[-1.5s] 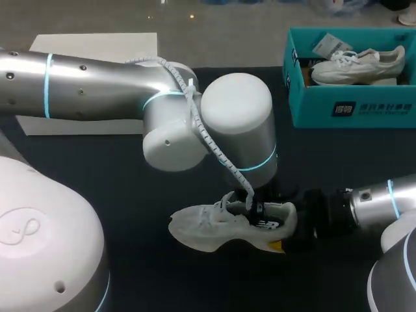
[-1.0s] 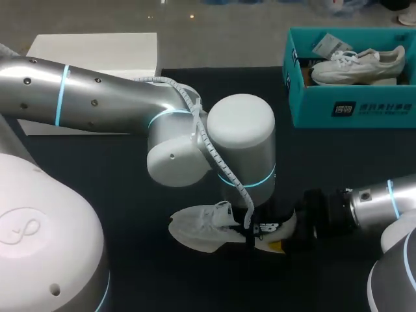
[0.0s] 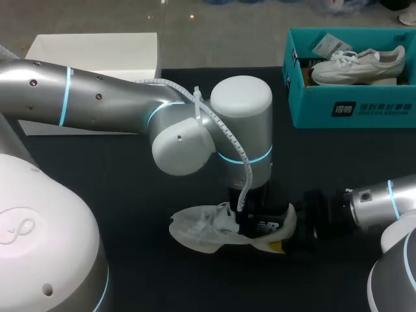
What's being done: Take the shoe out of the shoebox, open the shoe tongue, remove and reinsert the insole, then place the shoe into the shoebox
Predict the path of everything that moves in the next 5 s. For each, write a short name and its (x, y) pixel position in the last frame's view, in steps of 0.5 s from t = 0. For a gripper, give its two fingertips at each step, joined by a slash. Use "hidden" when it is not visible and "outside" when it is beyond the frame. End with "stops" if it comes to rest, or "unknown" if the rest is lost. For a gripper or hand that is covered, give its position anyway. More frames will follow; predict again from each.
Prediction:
blue and black insole: (234, 226) (234, 226) (234, 226) (234, 225) (233, 221) (233, 213) (239, 210) (242, 215) (245, 218) stops
robot's left gripper: (250, 229)/(248, 239) (249, 224)/(247, 244) (247, 219)/(246, 240) (245, 225)/(245, 234) (243, 218)/(244, 222) (245, 206)/(245, 210) (257, 197)/(258, 201) (256, 196)/(257, 217) (253, 205)/(254, 222) (257, 207)/(258, 228) (256, 211)/(257, 231)

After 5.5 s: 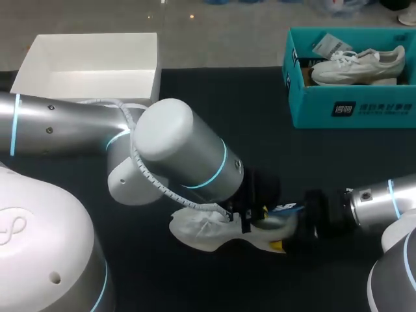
blue and black insole: (248, 215) (264, 201) (279, 183) (288, 173) (298, 188) (288, 201) (260, 190) (259, 178) (263, 173) (255, 171) (248, 168)
robot's left gripper: (264, 214)/(264, 218) (271, 197)/(272, 198) (296, 174)/(297, 175) (297, 163)/(297, 165) (307, 173)/(307, 174) (286, 188)/(286, 190) (246, 178)/(246, 179) (246, 156)/(245, 157) (259, 155)/(258, 156) (249, 155)/(248, 156) (235, 151)/(234, 152)

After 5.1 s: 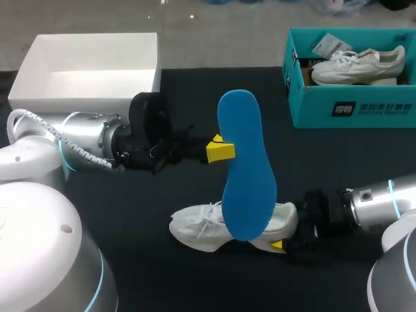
robot's right gripper: (271, 245)/(272, 218) (271, 245)/(272, 218) (276, 242)/(278, 212) (287, 230)/(288, 198) (295, 222)/(295, 189) (297, 222)/(299, 188) (298, 219)/(298, 187) (300, 220)/(301, 187) (301, 220)/(301, 187) (301, 220)/(301, 187) (292, 214)/(291, 180)

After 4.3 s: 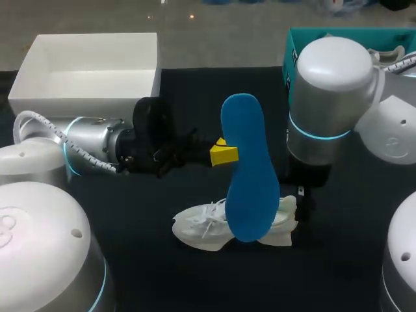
white sneaker: (237, 224) (237, 224) (237, 224) (238, 224) (238, 224) (239, 224) (240, 218) (243, 211) (242, 198) (239, 192) (242, 190)
robot's right gripper: (301, 220)/(301, 187) (301, 220)/(301, 187) (277, 208)/(276, 176) (262, 215)/(260, 184) (252, 215)/(251, 198) (255, 210)/(254, 208) (259, 207)/(259, 206) (257, 204)/(258, 203) (254, 194)/(255, 194) (251, 194)/(252, 194) (255, 193)/(256, 193)

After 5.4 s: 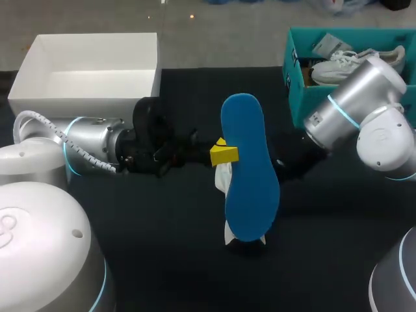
blue and black insole: (250, 170) (250, 170) (250, 170) (250, 170) (250, 170) (250, 170) (249, 169) (240, 153) (234, 146) (224, 134) (229, 123)
robot's left gripper: (238, 152)/(237, 153) (238, 152)/(237, 153) (238, 152)/(237, 153) (238, 152)/(237, 153) (238, 152)/(237, 153) (238, 152)/(237, 153) (238, 152)/(237, 153) (225, 146)/(225, 148) (225, 140)/(225, 142) (213, 131)/(213, 133) (220, 122)/(219, 123)
robot's right gripper: (253, 195)/(255, 197) (264, 167)/(278, 181) (284, 163)/(296, 180) (295, 144)/(298, 168) (300, 131)/(298, 153) (306, 132)/(303, 157) (306, 132)/(303, 157) (306, 132)/(303, 157) (306, 132)/(303, 157) (305, 129)/(302, 155) (302, 110)/(298, 138)

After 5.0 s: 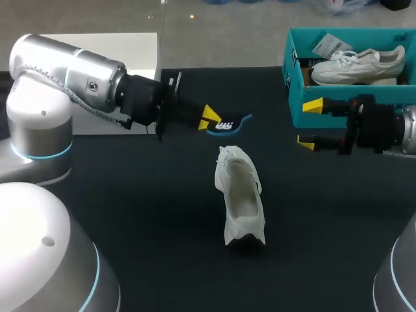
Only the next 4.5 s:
blue and black insole: (229, 123) (235, 119) (248, 118) (265, 130) (273, 136) (277, 135) (277, 144) (274, 154) (269, 156) (267, 159)
robot's left gripper: (220, 122)/(219, 123) (228, 118)/(228, 119) (238, 126)/(238, 127) (258, 139)/(257, 140) (266, 145)/(265, 146) (271, 146)/(271, 147) (269, 144)/(260, 153) (251, 109)/(221, 132) (260, 101)/(223, 114) (274, 99)/(236, 110)
robot's right gripper: (302, 110)/(298, 138) (305, 112)/(299, 139) (301, 109)/(297, 137) (294, 103)/(292, 127) (290, 109)/(289, 118) (287, 114)/(287, 120) (285, 125)/(285, 126) (282, 135)/(282, 137) (275, 136)/(276, 138) (273, 140)/(274, 141)

